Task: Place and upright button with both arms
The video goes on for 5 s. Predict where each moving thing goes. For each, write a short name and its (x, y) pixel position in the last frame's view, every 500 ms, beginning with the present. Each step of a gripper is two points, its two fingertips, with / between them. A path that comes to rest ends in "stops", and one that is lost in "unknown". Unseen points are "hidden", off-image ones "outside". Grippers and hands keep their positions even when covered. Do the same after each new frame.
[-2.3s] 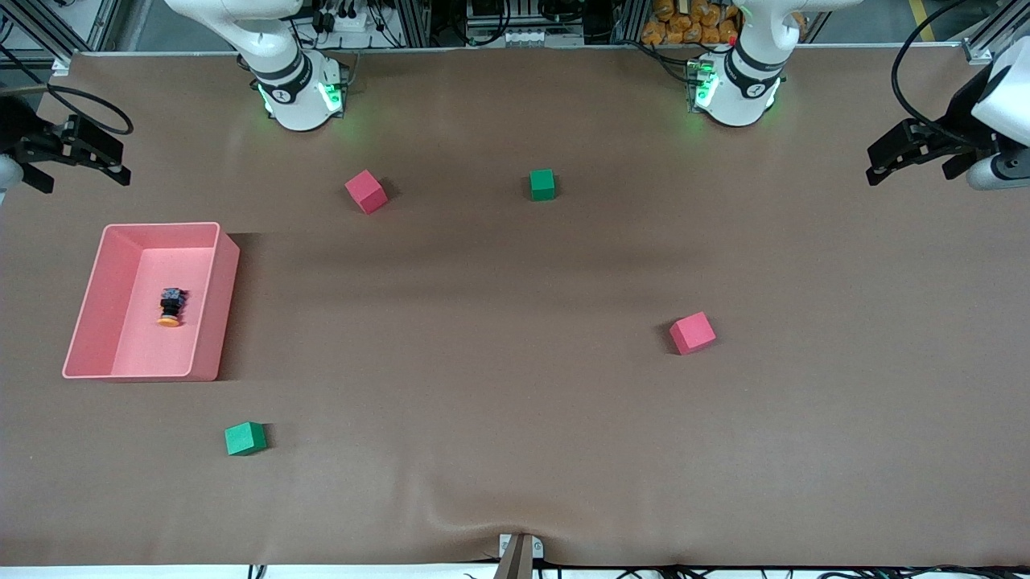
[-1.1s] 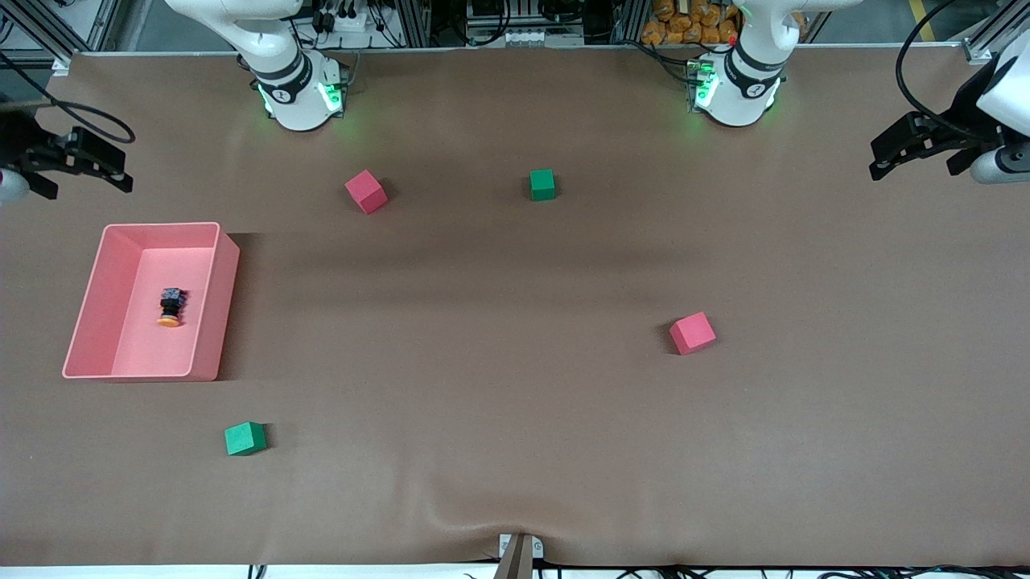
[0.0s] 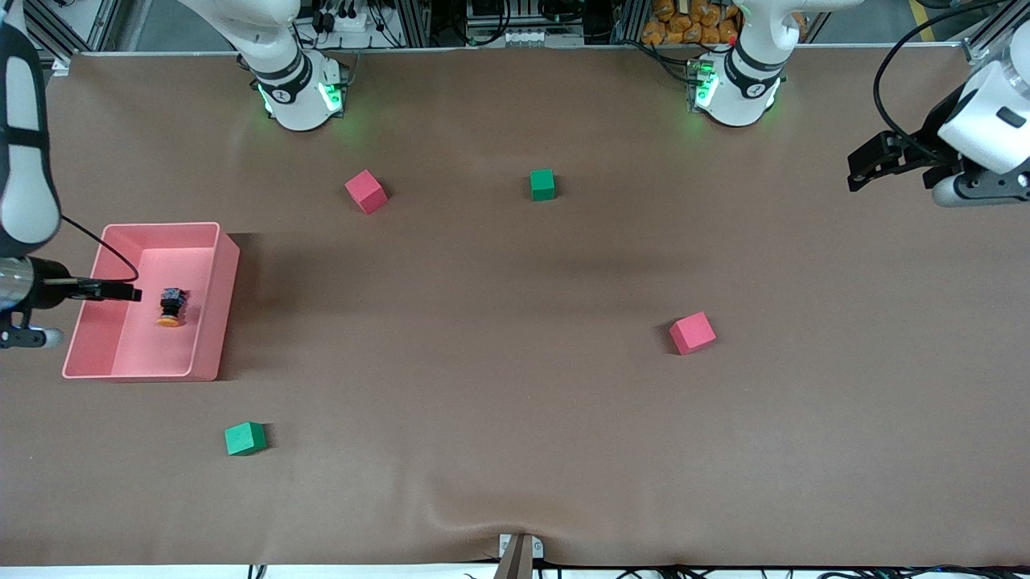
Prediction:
black push button with orange cap: (171, 306) (171, 306) (168, 306) (161, 307) (160, 307) (194, 306) (269, 308) (408, 312) (467, 307) (502, 298) (528, 291)
robot's left gripper: (855, 185)/(927, 181) (822, 194)/(891, 193) (818, 196)/(886, 196) (829, 191)/(900, 190) (847, 188)/(918, 185) (863, 190)/(937, 184) (879, 189)/(954, 182) (883, 186)/(957, 178) (876, 187)/(949, 180) (864, 190)/(935, 184) (835, 198)/(901, 194)
robot's right gripper: (90, 293)/(137, 295) (117, 306)/(158, 305) (145, 311)/(183, 310) (159, 312)/(179, 310) (138, 314)/(152, 312) (123, 310)/(138, 308) (267, 318)/(282, 319) (416, 321)/(432, 321) (480, 315)/(495, 314) (518, 298)/(533, 297) (512, 301)/(543, 299)

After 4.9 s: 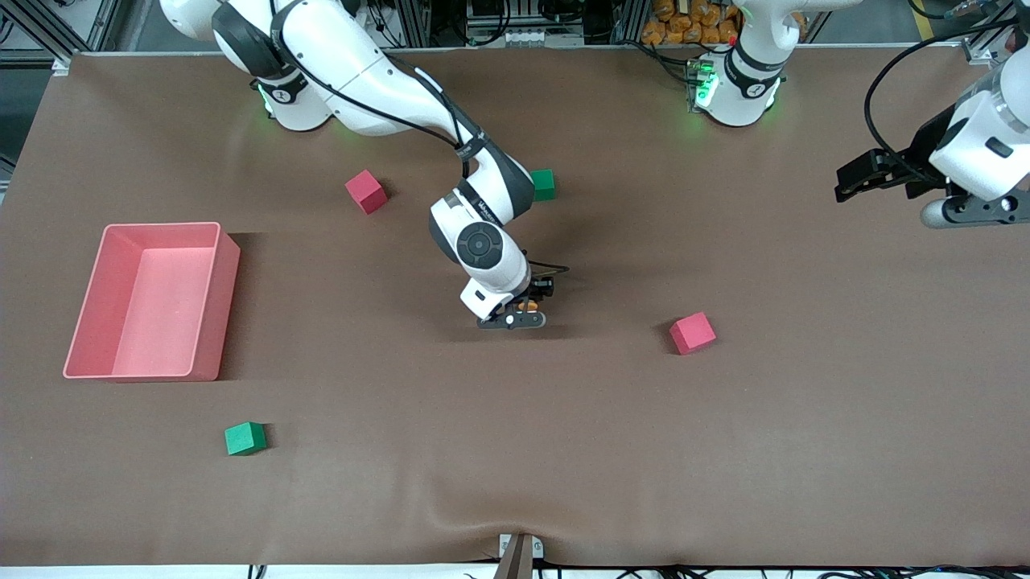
robot's left gripper: (843, 195)/(910, 190) (794, 205)/(856, 203) (666, 215)/(724, 211) (584, 254)/(635, 256) (526, 271)/(572, 274) (511, 278)/(554, 280) (508, 282)/(550, 284) (510, 281)/(550, 284) (514, 281)/(548, 284) (516, 281)/(545, 285) (516, 281)/(534, 283)
robot's right gripper: (515, 298)/(539, 296) (497, 315)/(540, 314) (367, 354)/(412, 365) (214, 343)/(268, 345) (97, 283)/(155, 281) (52, 192)/(119, 191) (45, 187)/(114, 186) (40, 182)/(115, 180) stops

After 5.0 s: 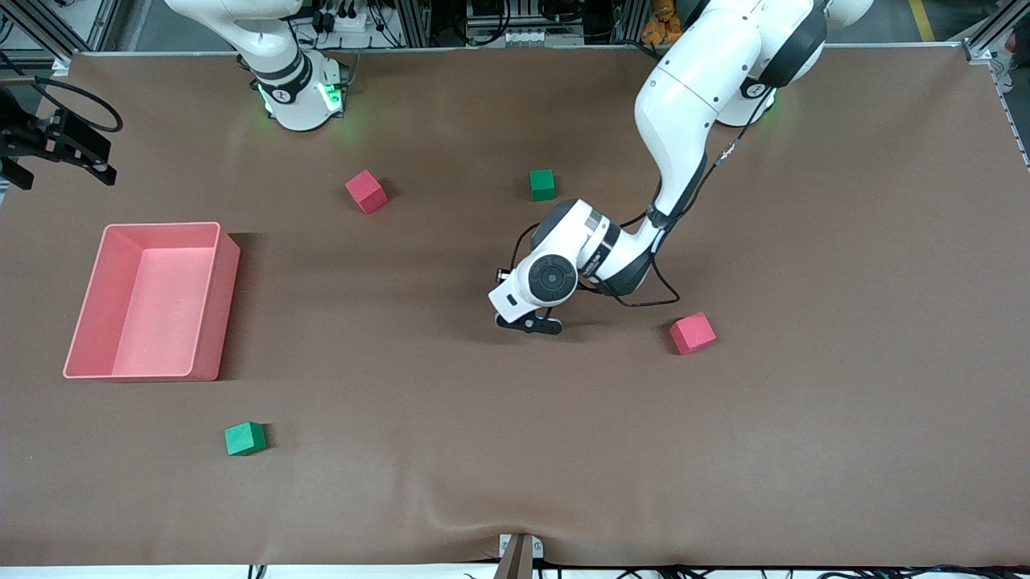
robot's left gripper: (516, 281)/(534, 283) (511, 285)/(529, 287) (484, 298)/(503, 297) (471, 321)/(491, 319) (472, 333)/(492, 332) (469, 344)/(489, 345) (477, 344)/(495, 347) (479, 346)/(498, 348) (482, 345)/(500, 347) (467, 337)/(507, 341) (440, 300)/(481, 301)

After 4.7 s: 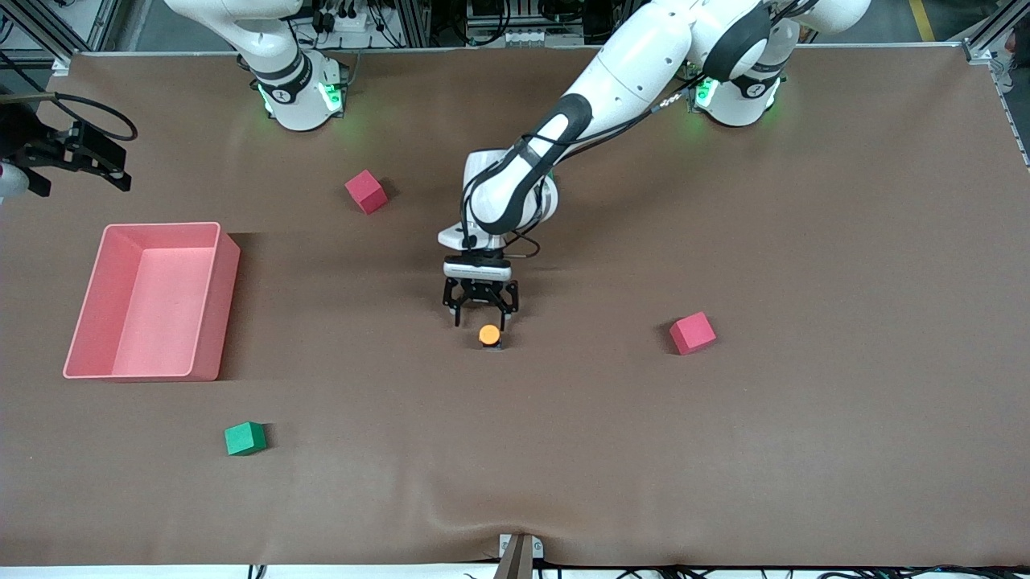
robot's left gripper: (458, 326)/(499, 329) (436, 282)/(477, 279) (439, 247)/(481, 234) (478, 218)/(531, 203) (600, 194)/(663, 177) (738, 203)/(808, 190) (813, 208)/(882, 198) (843, 210)/(914, 201) (870, 210)/(942, 205) (887, 211)/(962, 206) (887, 205)/(962, 202)

